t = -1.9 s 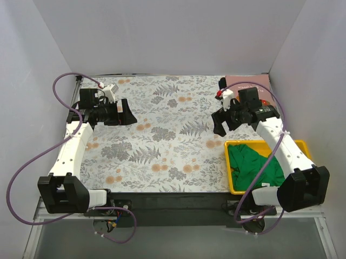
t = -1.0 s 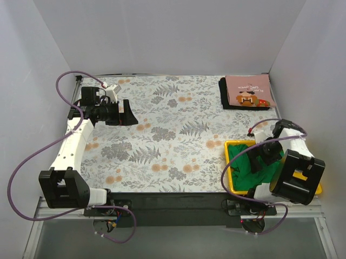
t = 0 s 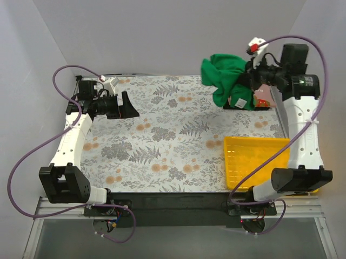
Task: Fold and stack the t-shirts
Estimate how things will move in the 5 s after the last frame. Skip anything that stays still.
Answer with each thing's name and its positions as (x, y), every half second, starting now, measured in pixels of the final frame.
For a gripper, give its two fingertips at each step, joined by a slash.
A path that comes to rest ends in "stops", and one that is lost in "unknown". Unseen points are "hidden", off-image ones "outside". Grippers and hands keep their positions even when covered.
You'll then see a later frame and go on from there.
green t-shirt: (228, 80) (181, 116) (161, 132) (161, 132) (161, 132) (161, 132) (161, 132) (160, 126) (139, 131) stops
robot's left gripper: (126, 115)/(139, 114) (121, 111)/(134, 112) (167, 137)/(171, 143) (168, 155)/(170, 161) (169, 150)/(172, 158) (175, 150)/(177, 157) (173, 146)/(176, 155) (171, 129)/(171, 130) (104, 146)/(105, 146) (101, 153)/(103, 153) (101, 153)/(103, 153)
robot's right gripper: (236, 79)/(236, 79) (188, 111)/(197, 100) (209, 124)/(219, 120) (214, 123)/(223, 120) (214, 123)/(223, 121) (214, 124)/(224, 122) (214, 125)/(224, 122) (214, 124)/(225, 121) (206, 129)/(215, 124) (189, 138)/(195, 134) (180, 128)/(182, 126)

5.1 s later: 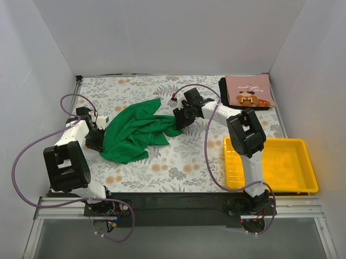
green t-shirt: (137, 131) (137, 131) (137, 131) (136, 135) (135, 142) (135, 143) (135, 143) (135, 143) (136, 139) (148, 93) (144, 81)
robot's left gripper: (101, 151)/(102, 151) (101, 150)/(102, 150) (101, 149)/(102, 149) (89, 157)/(90, 157) (95, 116)/(103, 119) (138, 100)/(142, 101) (140, 99)/(146, 102) (145, 101)/(146, 102) (120, 94)/(121, 94) (60, 50)/(62, 50) (24, 43)/(27, 43)
robot's right gripper: (177, 129)/(181, 126) (180, 132)/(184, 129) (179, 133)/(182, 130) (199, 135)/(199, 135) (215, 143)/(215, 143) (216, 144)/(216, 144) (217, 143)/(217, 143) (217, 143)/(217, 143) (211, 108)/(211, 108) (212, 56)/(212, 56) (248, 42)/(248, 42)

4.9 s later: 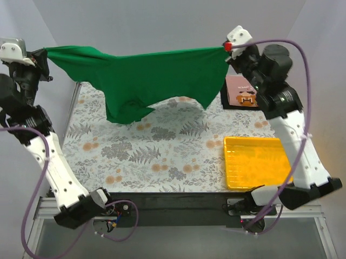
green t-shirt: (145, 79) (138, 89) (152, 128) (156, 141) (156, 131) (156, 122) (156, 123) (152, 123) stops
robot's left gripper: (41, 49)/(43, 49) outside (45, 59)/(47, 59) (98, 93)/(100, 94) (101, 76)/(104, 77) (101, 93)/(110, 94) (109, 139)/(115, 139) (97, 141)/(102, 140) (93, 133)/(101, 135) (98, 142)/(105, 146) (100, 152)/(105, 157)
robot's right gripper: (231, 46)/(231, 46) (266, 28)/(266, 28) (219, 62)/(219, 62) (202, 92)/(202, 92) (203, 77)/(204, 75) (206, 86)/(214, 71) (206, 127)/(213, 115) (203, 142)/(210, 131) (205, 145)/(209, 134) (210, 158)/(212, 150) (210, 153)/(210, 153)

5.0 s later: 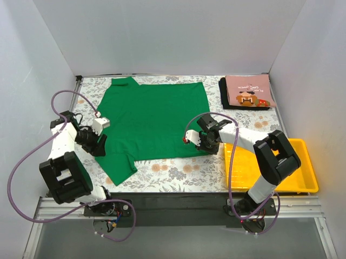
green t-shirt: (150, 124) (150, 124) (150, 127) (150, 126) (152, 118) (152, 117) stops
robot's left gripper: (100, 149)/(105, 154) (105, 160)/(108, 167) (105, 165)/(105, 166) (98, 149)/(99, 150) (103, 134)/(104, 135) (104, 128)/(105, 129) (104, 127)/(105, 128) (104, 126)/(105, 126) (104, 125)/(104, 126) (103, 123)/(105, 124) (95, 131)/(100, 132)
robot's right gripper: (210, 153)/(210, 153) (210, 153)/(210, 153) (210, 155)/(210, 155) (212, 153)/(212, 153) (211, 140)/(211, 140) (211, 134)/(211, 134) (209, 130)/(209, 130) (210, 129)/(210, 129) (210, 128)/(210, 128) (209, 129)/(210, 125) (208, 131)/(211, 124)

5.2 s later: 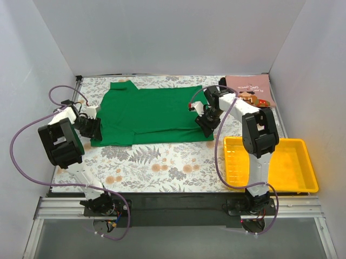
robot's left gripper: (97, 138)/(102, 139) (97, 139)/(102, 139) (97, 139)/(102, 139) (98, 139)/(100, 139) (98, 141)/(99, 141) (98, 137)/(102, 138) (101, 143)/(107, 142) (101, 146)/(107, 145) (101, 146)/(107, 144) (100, 146)/(106, 144) (101, 143)/(105, 142)
robot's right gripper: (206, 137)/(210, 132) (208, 138)/(213, 134) (208, 137)/(212, 134) (210, 136)/(210, 136) (214, 140)/(214, 140) (211, 138)/(214, 136) (176, 133)/(179, 130) (139, 143)/(145, 140) (133, 146)/(138, 145) (130, 148)/(135, 147) (131, 148)/(132, 148)

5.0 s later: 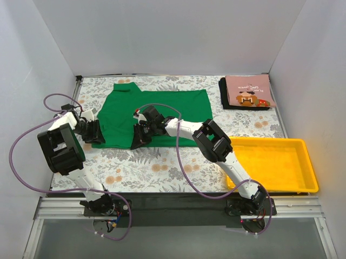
green t-shirt: (154, 118) (154, 118) (154, 118) (154, 118) (154, 118) (154, 118) (154, 118) (154, 118) (154, 118) (149, 129) (149, 131)
robot's left gripper: (100, 143)/(105, 142) (100, 145)/(105, 144) (102, 145)/(103, 144) (102, 134)/(103, 133) (103, 118)/(104, 117) (108, 114)/(109, 114) (112, 111)/(115, 110) (99, 120)/(107, 120) (101, 140)/(106, 140) (94, 152)/(100, 152) (95, 100)/(103, 100)
robot's right gripper: (131, 148)/(132, 148) (131, 148)/(131, 148) (132, 148)/(132, 148) (132, 141)/(132, 141) (132, 127)/(132, 127) (136, 124)/(136, 124) (143, 122)/(147, 122) (177, 116)/(186, 111) (196, 139)/(202, 133) (193, 153)/(198, 147) (200, 104)/(208, 98)

